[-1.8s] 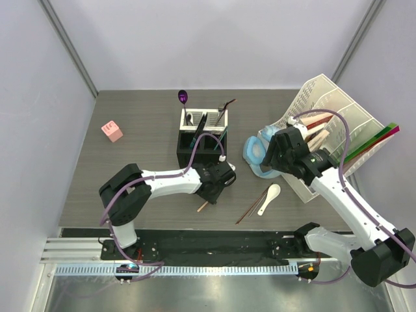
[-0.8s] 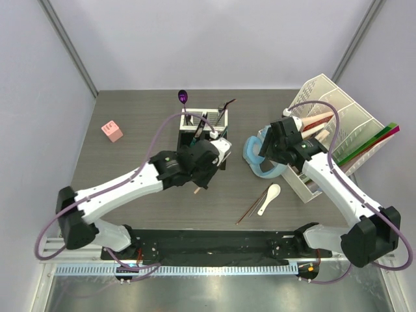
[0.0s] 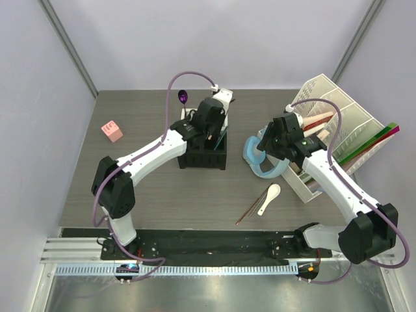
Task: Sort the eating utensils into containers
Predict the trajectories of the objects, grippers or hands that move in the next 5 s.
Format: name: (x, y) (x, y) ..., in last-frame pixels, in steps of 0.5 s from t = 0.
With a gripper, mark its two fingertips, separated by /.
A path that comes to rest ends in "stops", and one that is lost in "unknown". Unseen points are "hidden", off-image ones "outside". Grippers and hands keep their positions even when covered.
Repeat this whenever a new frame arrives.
light copper chopstick: (221, 119) (220, 134) stops
robot's left gripper: (218, 123)/(218, 123) (216, 139)/(216, 139) (218, 141)/(219, 142) (210, 134)/(215, 136) (221, 166)/(226, 170) (233, 197)/(238, 202) (242, 199)/(247, 204) (244, 202)/(248, 206) (248, 205)/(253, 210) stops
robot's right gripper: (259, 146)/(270, 151) (262, 149)/(273, 153) (259, 152)/(270, 157) (259, 151)/(270, 156) (265, 145)/(277, 151) (264, 135)/(277, 143) (262, 146)/(276, 153) (262, 149)/(278, 158) (271, 149)/(286, 159) stops

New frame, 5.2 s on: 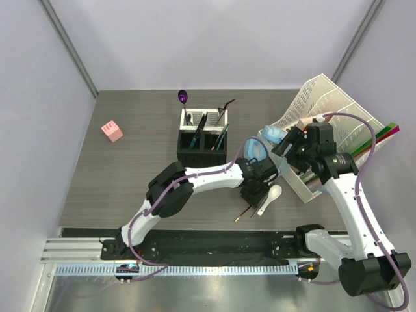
reddish-brown chopstick: (254, 203) (248, 202) (231, 193) (215, 185) (221, 164) (217, 135) (217, 123) (222, 125) (221, 130) (221, 135) (221, 136)
robot's left gripper: (250, 206)/(253, 209) (243, 204)/(243, 204) (215, 196)/(215, 196) (214, 187)/(214, 187) (220, 180)/(220, 180) (208, 134)/(208, 134) (217, 130)/(217, 130) (219, 127)/(219, 127) (215, 139)/(215, 139) (210, 143)/(214, 144) (196, 133)/(203, 136)
robot's right gripper: (274, 150)/(288, 161) (273, 150)/(288, 160) (271, 147)/(285, 158) (269, 146)/(283, 157) (268, 144)/(281, 155) (266, 131)/(277, 143) (265, 122)/(275, 134) (264, 122)/(274, 134) (263, 124)/(274, 135) (264, 127)/(274, 138) (263, 131)/(274, 142)

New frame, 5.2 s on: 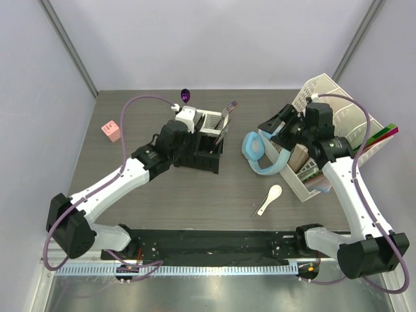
white soup spoon: (271, 198) (271, 198) (271, 198) (271, 198) (271, 198) (271, 198) (271, 198) (271, 198) (272, 198) (272, 199) (255, 199)
thin silver chopstick: (261, 203) (261, 203) (261, 203) (261, 203) (261, 203) (261, 203) (261, 203) (261, 203) (262, 203) (261, 203) (246, 208)
robot's left gripper: (190, 140)/(197, 142) (161, 146)/(174, 146) (174, 144)/(181, 144) (175, 147)/(182, 147) (178, 133)/(185, 133) (226, 196)/(232, 201) (256, 199)/(261, 205) (260, 202)/(265, 209) (264, 203)/(269, 209) (268, 202)/(269, 203) (248, 207)/(248, 207)
robot's right gripper: (259, 127)/(270, 138) (231, 136)/(245, 144) (227, 143)/(241, 151) (227, 146)/(242, 155) (239, 137)/(256, 145) (245, 123)/(263, 133) (271, 121)/(289, 134) (281, 122)/(299, 136) (283, 126)/(301, 140) (281, 129)/(299, 143) (278, 131)/(296, 145)

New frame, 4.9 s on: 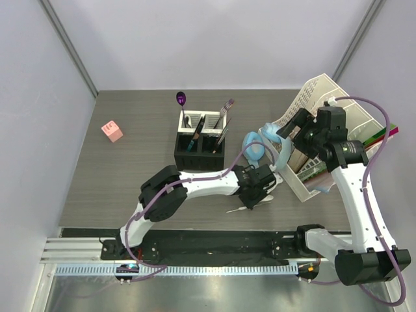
white soup spoon: (257, 202) (244, 181) (195, 112) (179, 107) (186, 102) (191, 111) (191, 118) (192, 122) stops
robot's left gripper: (251, 206)/(251, 206) (242, 199)/(242, 199) (197, 123)/(197, 123) (180, 115)/(180, 115) (189, 109)/(189, 109) (195, 120)/(195, 120) (192, 121)/(195, 121) (187, 122)/(192, 122) (209, 152)/(215, 155) (229, 205)/(233, 210) (233, 204)/(237, 210)
robot's right gripper: (279, 132)/(297, 145) (277, 131)/(294, 144) (269, 121)/(283, 135) (263, 113)/(276, 126) (262, 112)/(274, 126) (261, 114)/(273, 128) (260, 117)/(273, 130) (260, 118)/(272, 131) (261, 123)/(274, 137) (266, 127)/(280, 141) (268, 128)/(282, 142)

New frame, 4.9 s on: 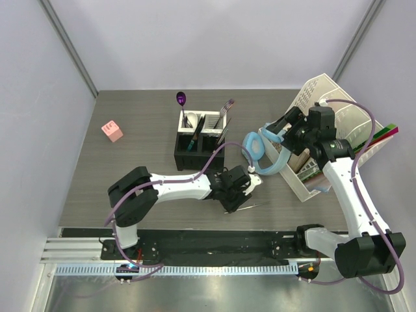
light copper chopstick: (220, 139) (220, 139) (220, 139) (220, 139) (220, 139) (220, 139) (221, 138) (221, 137) (219, 134) (214, 130) (212, 127)
reddish-brown chopstick: (222, 135) (222, 135) (222, 135) (222, 135) (222, 135) (222, 135) (222, 135) (222, 134) (220, 132) (216, 126) (213, 123)
white soup spoon: (192, 124) (192, 124) (192, 124) (192, 124) (192, 124) (192, 124) (192, 124) (192, 123) (190, 121) (186, 116) (184, 114)
thin silver chopstick: (245, 208) (244, 208) (244, 208) (231, 199) (209, 183) (207, 173) hidden hidden hidden hidden (209, 168)
black and white utensil caddy: (201, 141) (201, 141) (201, 141) (201, 141) (201, 141) (201, 141) (201, 140) (202, 139) (199, 137) (194, 133) (192, 130)
robot's left gripper: (232, 205)/(236, 210) (237, 205)/(240, 211) (240, 210)/(240, 210) (230, 200)/(230, 200) (222, 179)/(224, 181) (202, 183)/(206, 186) (206, 174)/(211, 177) (227, 179)/(228, 179) (228, 177)/(228, 177) (218, 166)/(220, 167) (212, 173)/(216, 175)

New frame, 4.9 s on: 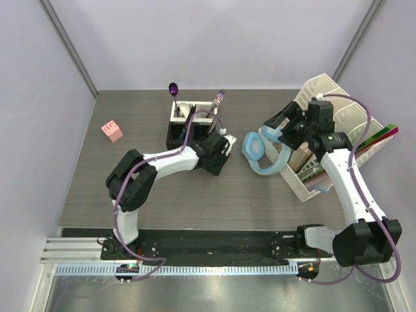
robot's left gripper: (215, 169)/(219, 172) (210, 173)/(214, 176) (214, 175)/(217, 178) (219, 171)/(221, 175) (219, 172)/(220, 177) (223, 176)/(223, 178) (228, 184)/(228, 184) (221, 177)/(222, 180) (220, 173)/(220, 175) (222, 175)/(223, 176) (229, 178)/(229, 178)

